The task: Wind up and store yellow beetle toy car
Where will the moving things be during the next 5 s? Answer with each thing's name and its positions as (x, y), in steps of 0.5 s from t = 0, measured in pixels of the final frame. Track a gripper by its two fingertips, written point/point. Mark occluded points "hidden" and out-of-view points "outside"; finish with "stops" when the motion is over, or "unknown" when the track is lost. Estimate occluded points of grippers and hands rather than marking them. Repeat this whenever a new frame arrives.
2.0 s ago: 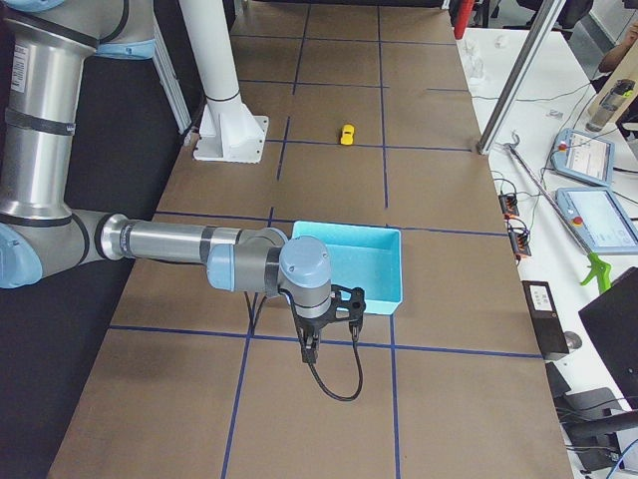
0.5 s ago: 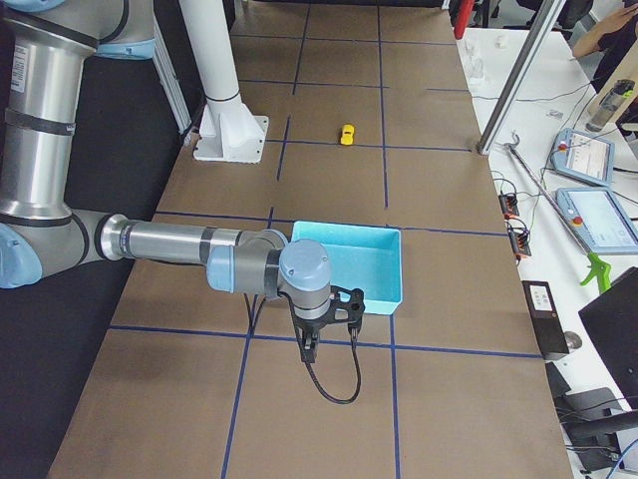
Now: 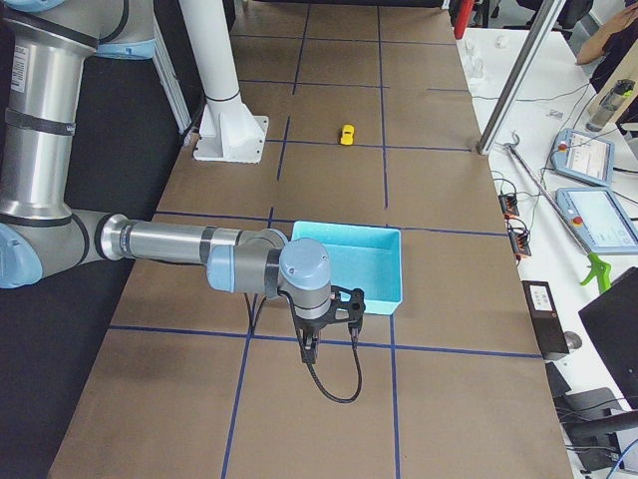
robot's left gripper: outside outside/(369, 7) (387, 16)/(378, 24) (380, 46)/(366, 51) (362, 73)/(344, 74) (354, 88)/(333, 87) (358, 99)/(336, 96) (359, 108)/(336, 104) (356, 120)/(334, 116) (358, 126)/(337, 123) (361, 127)/(340, 125)
robot's right gripper: (318, 318)/(312, 355) (318, 319)/(312, 357) (315, 322)/(307, 360) (313, 323)/(306, 361) (305, 323)/(295, 361) (298, 328)/(286, 366) (300, 330)/(287, 368) (301, 330)/(289, 369) (301, 332)/(289, 371) (302, 334)/(291, 374) (302, 338)/(291, 377)

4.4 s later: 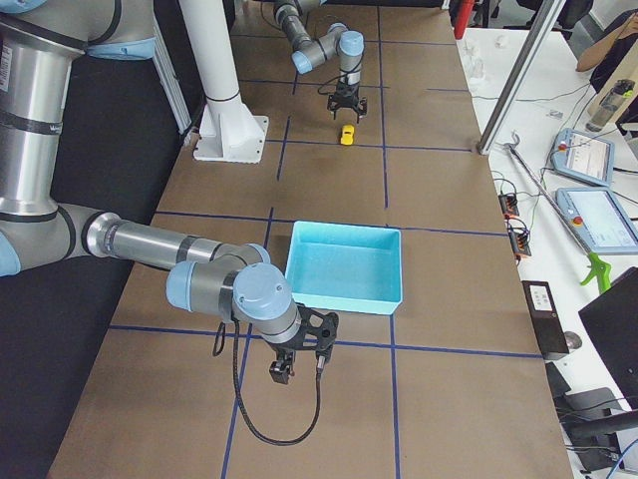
robot's left gripper: (357, 125)/(336, 121) (360, 127)/(339, 124) (361, 130)/(340, 127) (359, 134)/(338, 131) (355, 136)/(341, 134) (355, 136)/(344, 134) stops
robot's right gripper: (302, 333)/(291, 372) (302, 337)/(291, 376) (305, 337)/(295, 376) (319, 328)/(315, 366) (329, 317)/(333, 352) (327, 320)/(331, 355) (326, 322)/(329, 358) (325, 323)/(328, 359) (322, 324)/(325, 361) stops

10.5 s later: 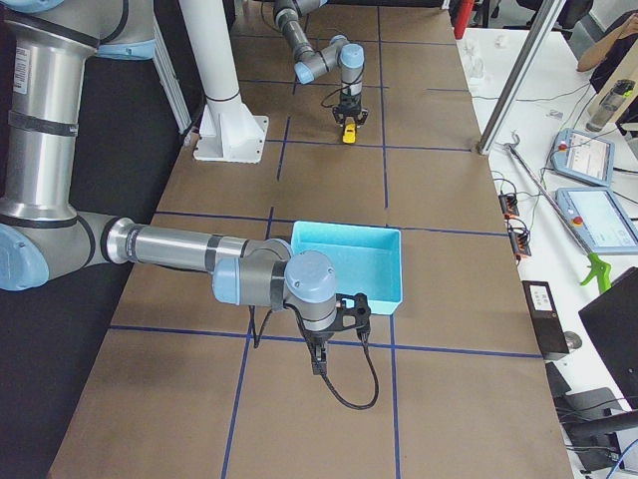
robot's left gripper: (355, 134)/(345, 133) (354, 135)/(344, 134) (354, 133)/(344, 133) (355, 132)/(345, 131) (354, 130)/(344, 129) (354, 129)/(344, 128) (354, 128)/(344, 127) (353, 126)/(344, 125) (353, 124)/(343, 124) (353, 124)/(343, 123) (357, 122)/(339, 120)

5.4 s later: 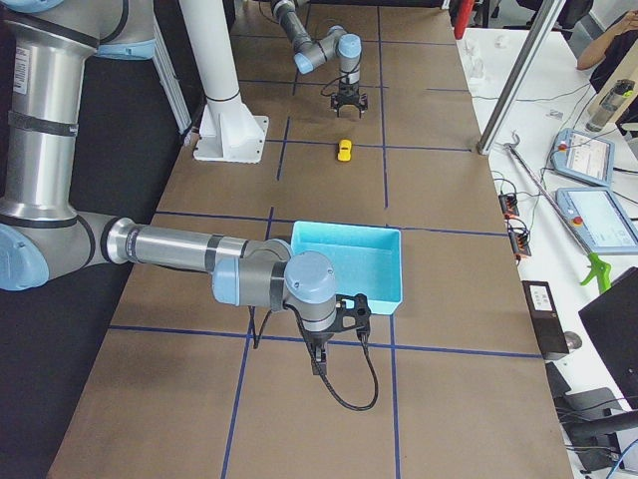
yellow beetle toy car: (344, 151) (340, 194) (338, 218) hidden hidden (338, 223) stops
robot's left gripper: (359, 120)/(339, 118) (361, 118)/(340, 117) (361, 117)/(341, 116) (362, 115)/(342, 114) (375, 97)/(354, 98) (394, 64)/(375, 68) (402, 30)/(387, 35) (395, 1)/(385, 8) outside outside outside
robot's right gripper: (320, 328)/(321, 366) (320, 328)/(321, 366) (320, 327)/(321, 365) (317, 314)/(316, 352) (328, 289)/(332, 324) (353, 239)/(369, 267) (361, 194)/(389, 206) (344, 174)/(372, 179) (331, 190)/(358, 192) (325, 204)/(351, 205) (321, 210)/(347, 210)

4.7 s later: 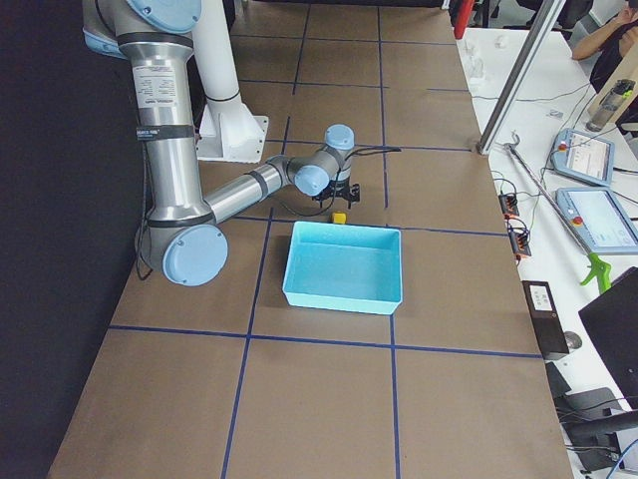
yellow beetle toy car: (338, 223) (338, 223) (338, 223) (338, 223) (338, 223) (339, 219) (341, 208) (338, 224) (334, 241) (334, 255) (342, 262)
robot's right gripper: (322, 207)/(348, 208) (323, 210)/(349, 211) (326, 216)/(352, 217) (325, 219)/(351, 221) (323, 221)/(348, 223) (327, 222)/(343, 223) (335, 205)/(348, 206) (349, 177)/(364, 178) (331, 219)/(346, 220) (327, 251)/(341, 252) (340, 265)/(354, 266)

